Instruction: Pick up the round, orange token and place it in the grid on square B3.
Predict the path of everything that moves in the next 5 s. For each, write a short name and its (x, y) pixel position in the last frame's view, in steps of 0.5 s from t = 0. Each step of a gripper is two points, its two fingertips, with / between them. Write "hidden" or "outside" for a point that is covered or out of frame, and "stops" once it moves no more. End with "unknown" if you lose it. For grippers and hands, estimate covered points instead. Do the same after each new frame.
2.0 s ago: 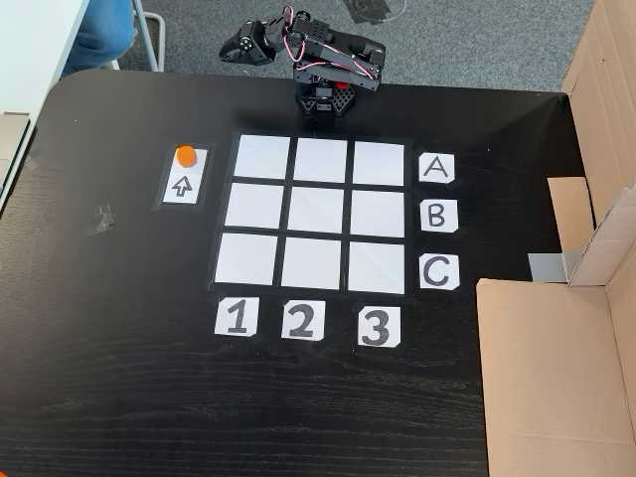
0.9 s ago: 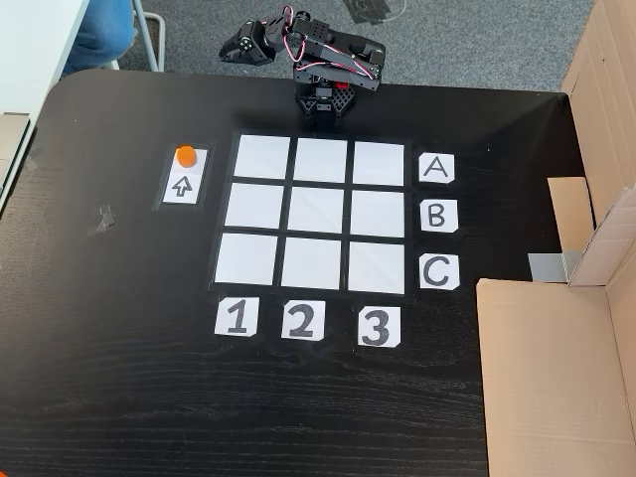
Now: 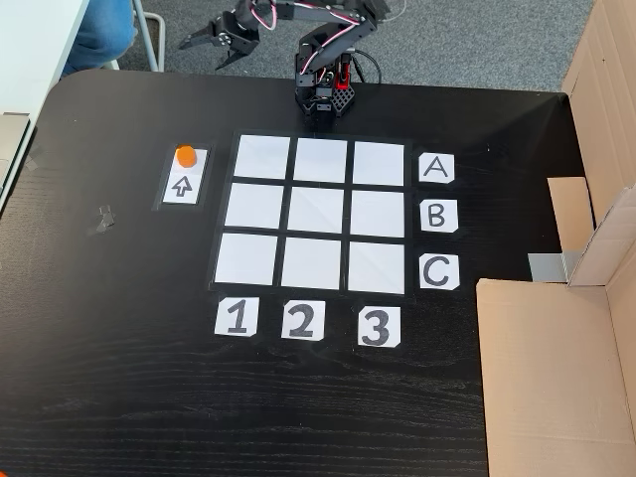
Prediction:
round orange token: (186, 156) (186, 156) (186, 156) (186, 156) (186, 156) (186, 156) (186, 156) (186, 156) (188, 152) (206, 141) (289, 155)
gripper: (214, 66)/(185, 56) (220, 78)/(178, 83) (205, 87)/(164, 102) (195, 104)/(156, 128) (200, 124)/(165, 152) (201, 138)/(166, 168) (200, 146)/(167, 176) (198, 152)/(172, 176) (196, 154)/(188, 161) (210, 139)/(204, 146) (308, 152)/(309, 158)

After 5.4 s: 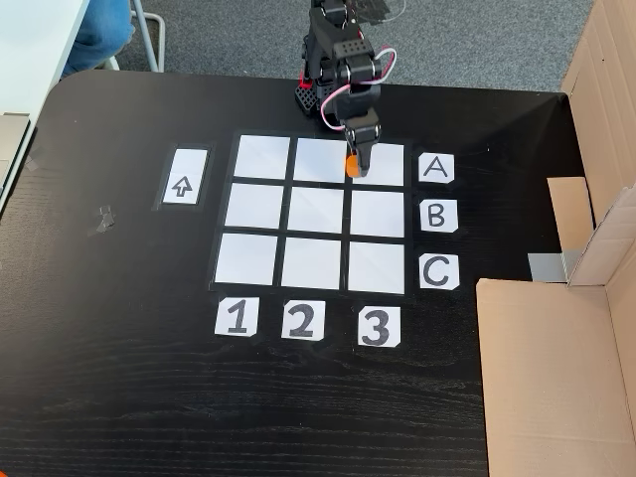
round orange token: (356, 166) (367, 186) (376, 203) stops
gripper: (357, 163)/(361, 171) (370, 184)/(374, 193) (377, 198)/(381, 208) (377, 200)/(381, 214) (366, 193)/(374, 228) (330, 174)/(328, 200) (241, 124)/(241, 123) (219, 62)/(219, 62) (220, 56)/(220, 56) stops

